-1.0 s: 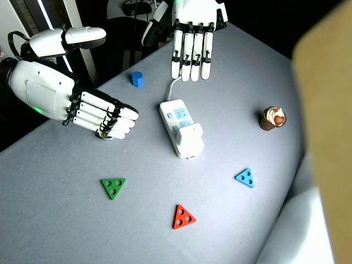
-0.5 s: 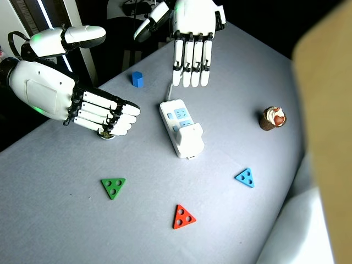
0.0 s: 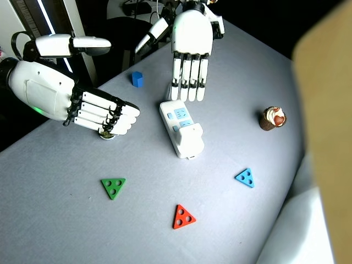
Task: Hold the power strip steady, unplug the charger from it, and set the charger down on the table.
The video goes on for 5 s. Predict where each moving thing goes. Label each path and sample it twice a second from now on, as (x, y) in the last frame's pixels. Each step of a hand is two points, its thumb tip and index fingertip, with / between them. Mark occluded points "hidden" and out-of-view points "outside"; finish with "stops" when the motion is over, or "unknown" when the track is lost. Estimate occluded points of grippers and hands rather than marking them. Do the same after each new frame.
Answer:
white charger: (190, 135) (190, 135) (190, 135) (190, 135) (190, 135) (190, 135) (190, 135) (189, 135) (189, 135) (196, 124) (192, 118)
left robot hand: (109, 46)/(137, 112) (111, 76)/(139, 127) (132, 98)/(157, 146) (157, 108)/(180, 152) (169, 116)/(190, 155) (176, 121)/(201, 159) (186, 121)/(210, 156) (189, 124)/(208, 145) (188, 125)/(203, 141) (193, 116)/(210, 128) (188, 111)/(207, 122)
right robot hand: (137, 52)/(174, 98) (134, 63)/(168, 108) (135, 70)/(169, 114) (133, 73)/(166, 118) (132, 74)/(166, 119) stops

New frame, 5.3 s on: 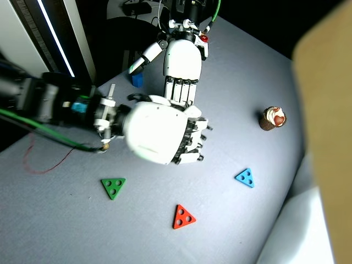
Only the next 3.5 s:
white charger: (189, 116) hidden hidden hidden hidden (163, 135) stops
left robot hand: (183, 109)/(202, 120) (157, 120)/(177, 128) (151, 125)/(171, 132) (146, 113)/(172, 130) (138, 93)/(162, 136) (130, 73)/(152, 141) (114, 50)/(141, 111) (109, 56)/(132, 126)
right robot hand: (130, 73)/(166, 117) (130, 72)/(166, 117) (130, 72)/(166, 117) (130, 71)/(166, 117) (129, 68)/(168, 116) (129, 64)/(169, 115) (141, 49)/(191, 101) (139, 34)/(194, 91)

